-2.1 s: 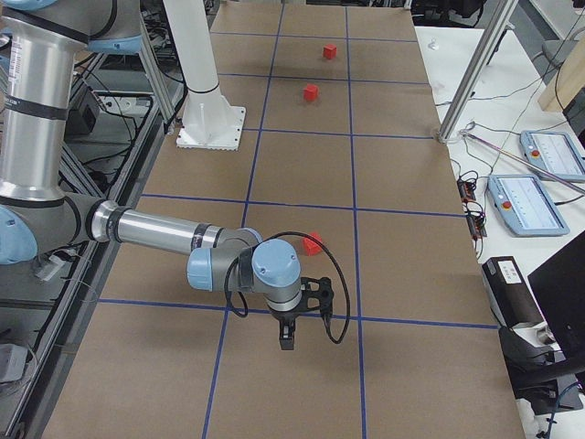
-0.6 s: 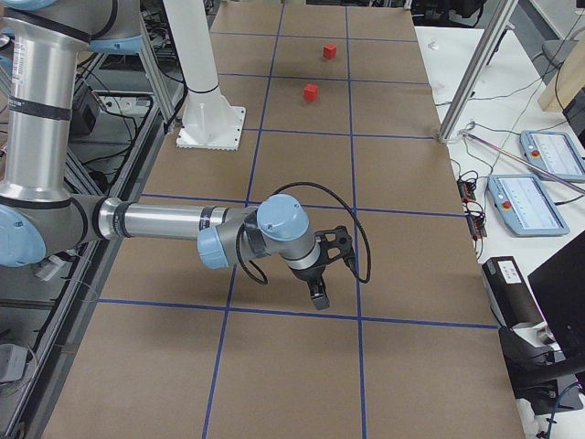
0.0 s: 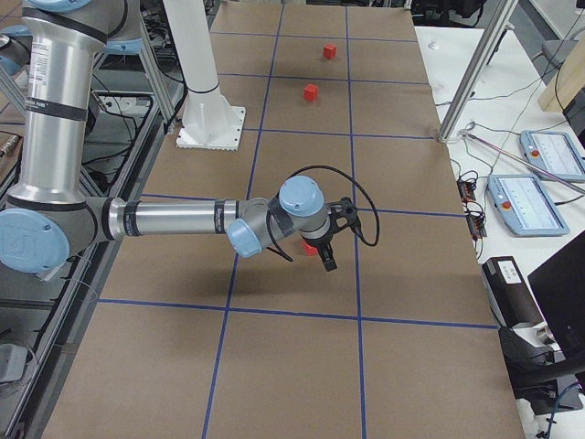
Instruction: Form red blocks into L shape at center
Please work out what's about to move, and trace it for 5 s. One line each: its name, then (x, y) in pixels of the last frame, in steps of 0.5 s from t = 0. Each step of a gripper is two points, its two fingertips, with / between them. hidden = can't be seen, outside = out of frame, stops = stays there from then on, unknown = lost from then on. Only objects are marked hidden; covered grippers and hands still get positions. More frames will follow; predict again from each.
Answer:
red cube block: (313, 243) (313, 243) (313, 243) (314, 240) (318, 232) (322, 225) (325, 193) (326, 146) (319, 139) (311, 134) (304, 130)
robot's right gripper: (321, 237)/(331, 265) (314, 230)/(321, 254) (307, 228)/(315, 250) (311, 230)/(321, 251) (310, 238)/(318, 254) (315, 228)/(321, 240) (330, 185)/(334, 197) (327, 141)/(328, 152) (312, 125)/(311, 133) (304, 124)/(303, 132) (303, 126)/(302, 134)

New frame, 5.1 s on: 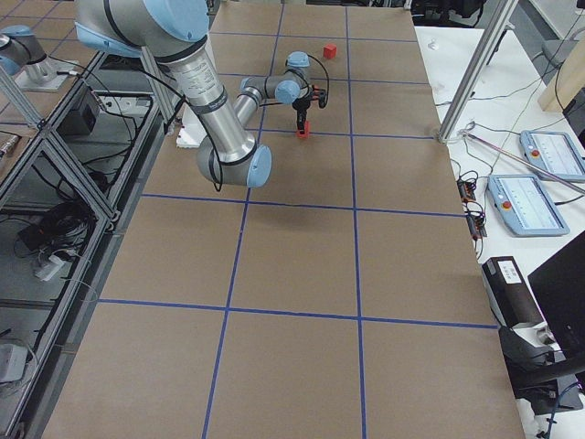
red cube block: (311, 92) (311, 92) (311, 92) hidden hidden (311, 92) (311, 92) (311, 92) (311, 92) (315, 101) (320, 112)
robot's left gripper: outside outside outside/(346, 6) (351, 33)/(343, 38) (336, 63)/(328, 70) (321, 79)/(314, 87) (316, 83)/(309, 92) (313, 87)/(307, 95) (312, 90)/(308, 95) (314, 94)/(311, 100) (322, 109)/(321, 116)
robot's right gripper: (303, 126)/(302, 134) (305, 117)/(304, 130) (324, 113)/(324, 129) (346, 139)/(352, 158) (347, 194)/(359, 217) (335, 229)/(347, 254) (333, 231)/(345, 257) (333, 231)/(345, 257) (332, 232)/(344, 258) (328, 236)/(339, 263) (327, 237)/(338, 263)

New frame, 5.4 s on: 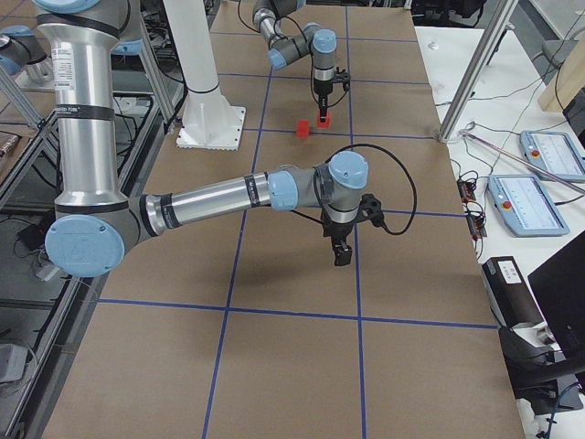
red cube block: (324, 120) (320, 122) (317, 125) (315, 127) stops
robot's left gripper: (322, 115)/(322, 122) (317, 120)/(317, 127) (316, 120)/(316, 128) (315, 122)/(315, 129) (315, 123)/(315, 130) (315, 123)/(315, 130) (315, 123)/(314, 131) (314, 123)/(314, 132) (314, 121)/(314, 131) (322, 112)/(321, 124) (327, 88)/(322, 98)

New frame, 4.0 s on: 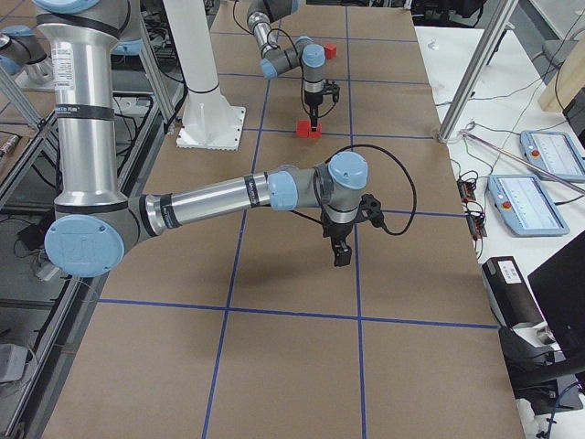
robot's left gripper: (314, 122)/(314, 132) (321, 113)/(321, 125) (327, 90)/(322, 102) (333, 58)/(326, 67) (335, 38)/(326, 46) (337, 39)/(328, 46) (336, 40)/(328, 48) (336, 42)/(329, 50) (335, 46)/(327, 53) (333, 49)/(327, 55) (336, 51)/(331, 55)

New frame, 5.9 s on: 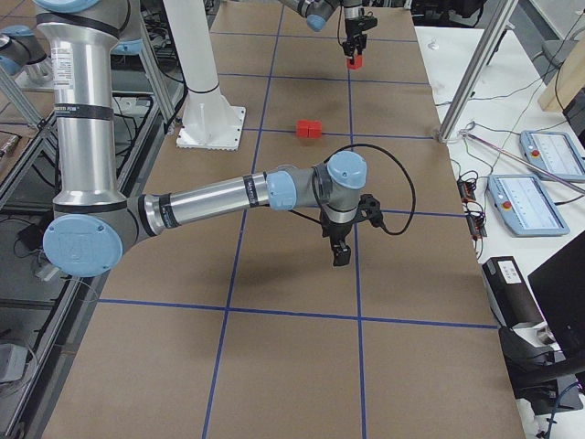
red cube block: (354, 61) (352, 66) (351, 71) (338, 77) (332, 82) (330, 85) (325, 92) (320, 100) (315, 108) (314, 111) (314, 113)
robot's left gripper: (359, 61)/(352, 65) (361, 64)/(353, 67) (356, 71)/(348, 74) (343, 80)/(334, 82) (335, 83)/(325, 83) (335, 86)/(324, 87) (328, 95)/(317, 96) (323, 104)/(312, 105) (321, 111)/(309, 112) (318, 114)/(306, 114) (319, 116)/(307, 116)

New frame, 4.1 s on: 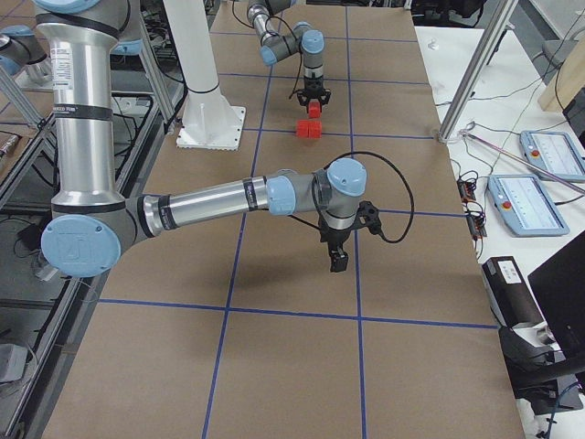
red cube block: (314, 110) (314, 112) (314, 113) (319, 111) (318, 112) (316, 114) (316, 116) (316, 117) stops

